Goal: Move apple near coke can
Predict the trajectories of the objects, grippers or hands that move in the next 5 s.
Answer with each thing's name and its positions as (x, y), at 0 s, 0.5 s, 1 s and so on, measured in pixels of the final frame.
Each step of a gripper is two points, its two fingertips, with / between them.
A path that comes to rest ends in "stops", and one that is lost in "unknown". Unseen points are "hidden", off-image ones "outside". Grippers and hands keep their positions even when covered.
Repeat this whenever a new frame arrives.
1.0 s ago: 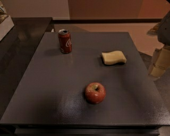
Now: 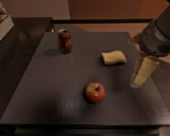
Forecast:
red apple: (95, 93) (95, 93) (95, 93) (95, 93) (95, 93) (94, 90) (92, 83) (88, 70) (84, 58) (79, 54) (73, 50)
robot gripper: (134, 87)/(129, 42) (122, 97)/(112, 52) (113, 105)/(100, 60) (107, 109)/(92, 67) (103, 110)/(89, 75) (99, 104)/(89, 79) (96, 96)/(88, 75) (91, 82)/(86, 63) (85, 69)/(84, 53) (78, 64)/(78, 48) (71, 60)/(73, 44)

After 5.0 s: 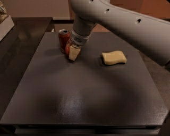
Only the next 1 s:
robot gripper: (71, 60)/(73, 44) (73, 59)/(75, 44) (74, 59)/(76, 44)

